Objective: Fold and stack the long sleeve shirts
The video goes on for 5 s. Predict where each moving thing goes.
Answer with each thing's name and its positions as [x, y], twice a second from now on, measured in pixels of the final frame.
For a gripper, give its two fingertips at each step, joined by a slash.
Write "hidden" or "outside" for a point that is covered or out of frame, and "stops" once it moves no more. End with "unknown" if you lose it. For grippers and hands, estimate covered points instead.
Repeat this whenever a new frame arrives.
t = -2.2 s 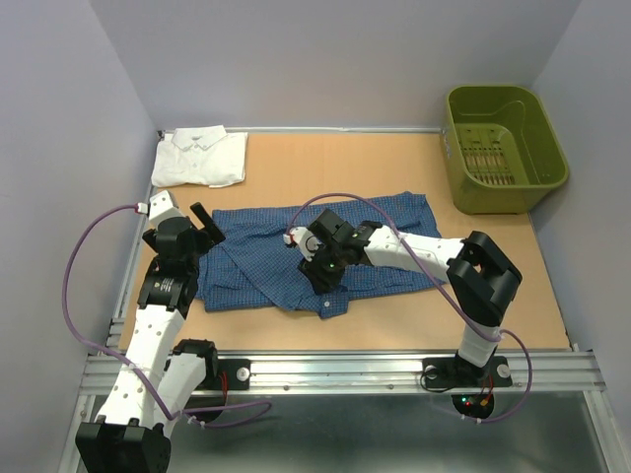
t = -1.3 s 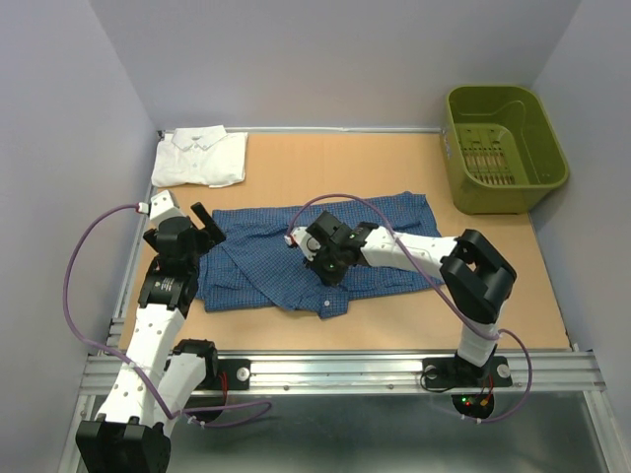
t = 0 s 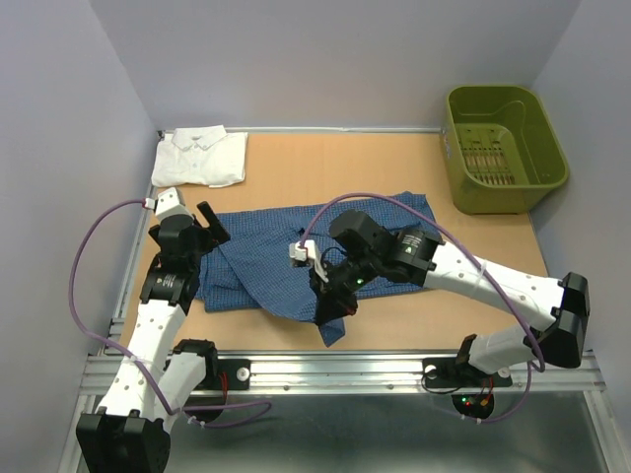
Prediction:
robot's left gripper: [188, 237]/[219, 223] [188, 237]/[219, 223] [201, 235]/[226, 224] [217, 224]/[231, 219] [216, 227]/[229, 222] [206, 215]/[229, 205] [217, 205]/[244, 192] [226, 243]/[251, 228] [229, 256]/[252, 239] [228, 261]/[250, 243] [223, 266]/[245, 248]
robot's right gripper: [314, 323]/[314, 323] [301, 320]/[301, 320] [322, 231]/[322, 231] [363, 209]/[363, 209] [387, 215]/[387, 215] [378, 215]/[396, 217] [383, 217]/[400, 222] [383, 227]/[396, 237] [376, 232]/[388, 242] [381, 236]/[381, 236] [390, 219]/[390, 219]

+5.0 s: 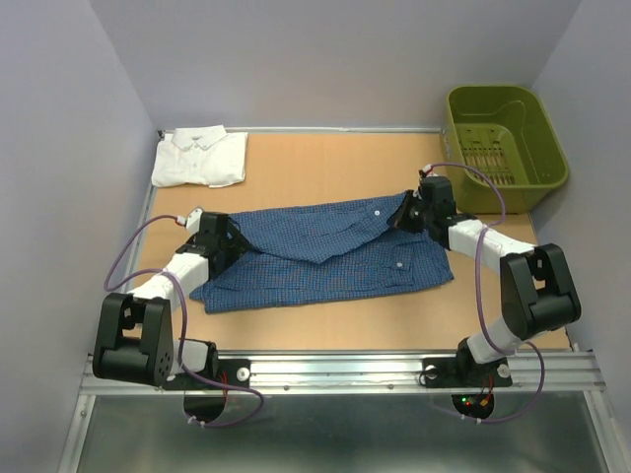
blue checked shirt: [324, 252] [324, 253] [324, 253] [322, 252] [318, 248] [317, 249] [323, 257] [337, 273] [345, 273] [344, 271] [343, 254]
robot's left gripper: [223, 266]/[245, 247] [224, 241]/[247, 225] [246, 226]/[251, 223] [238, 233]/[242, 230] [231, 232]/[242, 222] [235, 242]/[257, 223] [251, 244]/[274, 229] [295, 203]/[321, 200] [283, 198]/[310, 191] [288, 230]/[312, 222] [301, 201]/[324, 195]
robot's right gripper: [389, 220]/[389, 220] [376, 217]/[391, 221] [279, 247]/[289, 246] [290, 271]/[298, 272] [324, 256]/[334, 258] [358, 233]/[374, 230] [367, 258]/[383, 255] [354, 311]/[369, 306] [352, 278]/[368, 272] [373, 276]/[382, 273] [360, 288]/[370, 286]

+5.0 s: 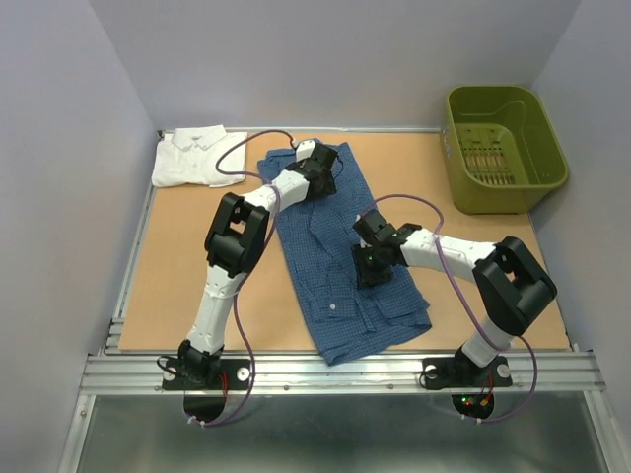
blue checked shirt: [343, 253] [327, 233] [324, 230] [324, 230] [324, 230] [324, 228] [322, 226] [325, 237] [321, 222] [315, 201] [313, 192]
robot's left gripper: [301, 198]/[324, 192] [287, 178]/[310, 170] [262, 181]/[291, 166] [276, 298]/[303, 287] [282, 319]/[306, 312] [298, 318]/[299, 318] [305, 300]/[305, 300] [291, 324]/[291, 324] [293, 275]/[293, 275] [277, 216]/[277, 216] [269, 206]/[269, 206]
robot's right gripper: [357, 286]/[368, 285] [334, 260]/[349, 259] [364, 248]/[389, 250] [380, 279]/[401, 280] [380, 291]/[397, 290] [387, 292]/[387, 292] [379, 279]/[379, 279] [389, 300]/[389, 300] [374, 261]/[374, 261] [356, 215]/[356, 215] [355, 196]/[357, 196]

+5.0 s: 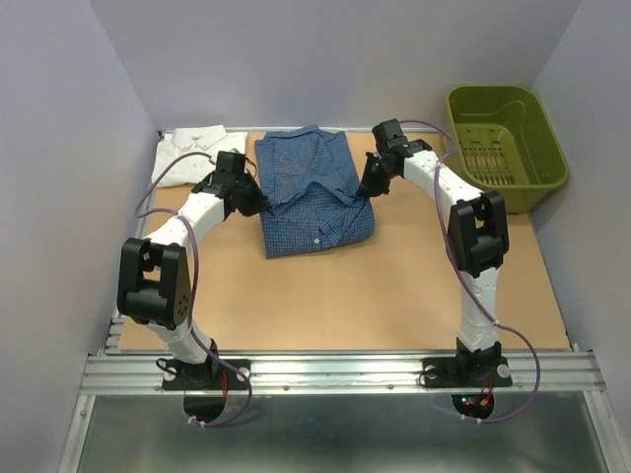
robot's left gripper: [269, 206]/[269, 206] [267, 199]/[267, 199] [262, 187]/[267, 183] [237, 174]/[256, 161] [255, 216]/[277, 206] [316, 201]/[335, 203] [324, 209]/[337, 213] [328, 211]/[339, 214] [332, 215]/[337, 217] [333, 211]/[333, 211] [309, 173]/[309, 173]
robot's right gripper: [355, 196]/[357, 196] [346, 181]/[349, 182] [341, 171]/[361, 179] [365, 155]/[387, 159] [362, 217]/[379, 219] [364, 213]/[382, 217] [368, 207]/[386, 211] [368, 210]/[386, 215] stops

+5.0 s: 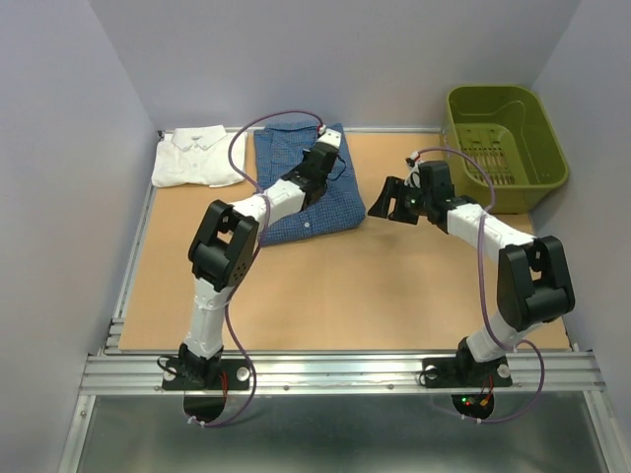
robot's left gripper: [309, 173]/[309, 173] [301, 175]/[303, 175] [304, 174]/[308, 175] [304, 180]/[307, 181] [305, 184]/[308, 184] [306, 184]/[309, 184] [306, 183]/[309, 183] [305, 182]/[307, 182] [305, 181]/[307, 181] [284, 164]/[302, 161] [278, 208]/[287, 205]
robot's right gripper: [368, 212]/[386, 217] [359, 215]/[376, 219] [345, 192]/[362, 198] [345, 190]/[360, 199] [342, 197]/[354, 209] [337, 197]/[347, 207] [339, 208]/[347, 216] [350, 219]/[362, 227] [361, 217]/[374, 224] [357, 207]/[372, 214] [330, 205]/[335, 208]

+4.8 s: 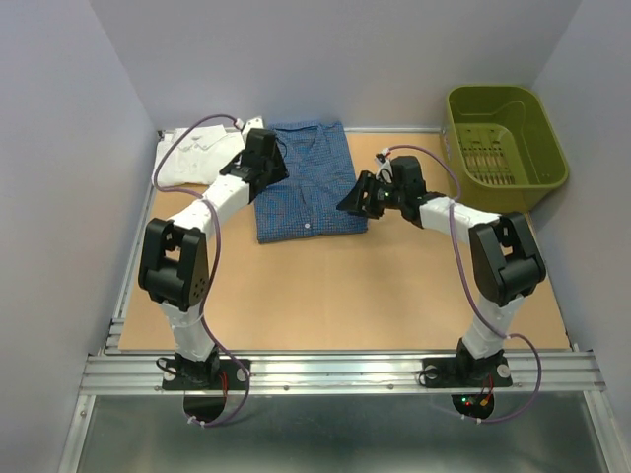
blue checked shirt: [308, 182] [308, 194] [305, 227] [305, 230] [304, 229] [304, 229] [305, 226] [306, 225] stops
robot's left gripper: [272, 177]/[284, 173] [283, 225]/[291, 221] [285, 280]/[295, 275] [273, 241]/[278, 237] [265, 242]/[271, 238] [257, 231]/[264, 225] [264, 251]/[267, 248] [266, 247]/[269, 244] [268, 239]/[271, 237] stops
robot's right gripper: [337, 206]/[346, 211] [332, 224]/[336, 227] [347, 252]/[352, 256] [333, 215]/[337, 218] [332, 228]/[336, 231] [305, 236]/[310, 238] [297, 265]/[303, 267] [267, 280]/[272, 279] [269, 305]/[273, 306] [288, 271]/[293, 272] [304, 272]/[309, 273]

